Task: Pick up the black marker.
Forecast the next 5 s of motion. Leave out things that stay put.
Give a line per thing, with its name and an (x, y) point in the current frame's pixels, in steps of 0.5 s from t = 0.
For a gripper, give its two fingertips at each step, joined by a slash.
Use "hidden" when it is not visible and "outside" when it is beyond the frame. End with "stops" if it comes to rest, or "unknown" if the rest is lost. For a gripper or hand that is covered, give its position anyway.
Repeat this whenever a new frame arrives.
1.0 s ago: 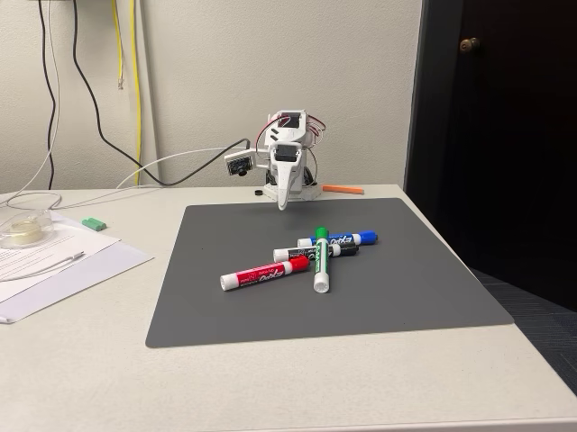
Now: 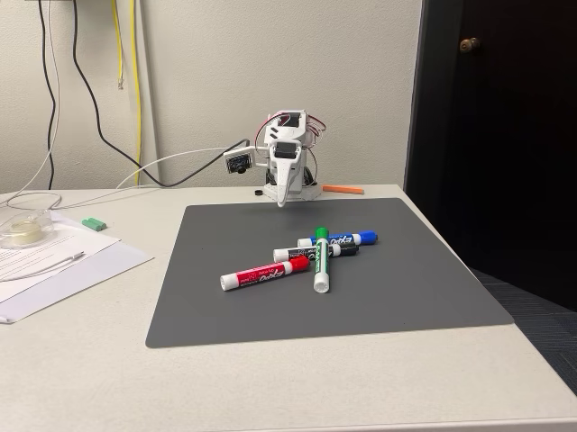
white robot gripper: (280, 205)/(281, 206) (280, 207)/(281, 209) (282, 208)/(283, 210) (290, 208)/(292, 210) (289, 208)/(290, 210) (283, 208)/(284, 210) (284, 202)/(285, 204) (288, 185)/(290, 186) (285, 218)/(288, 219) (285, 234)/(291, 235) (287, 244)/(299, 247)

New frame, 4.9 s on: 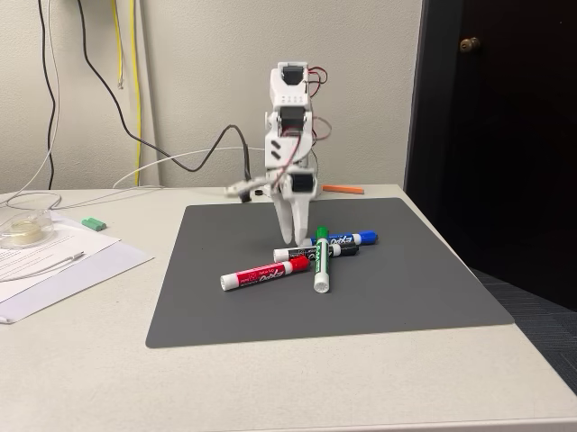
black marker: (316, 252) (316, 252) (313, 250) (309, 247) (308, 221) (308, 189) (309, 170) (309, 155) (310, 145) (313, 142) (315, 139)
blue marker: (338, 240) (338, 240) (335, 237) (245, 204) hidden hidden hidden hidden hidden hidden hidden
white robot gripper: (288, 243)/(299, 246) (285, 248)/(299, 254) (284, 252)/(296, 260) (284, 254)/(293, 261) (282, 226)/(290, 233) (279, 191)/(287, 197) (279, 171)/(286, 176) (279, 154)/(286, 158) (280, 143)/(287, 145) (282, 142)/(288, 142) (285, 140)/(290, 138)

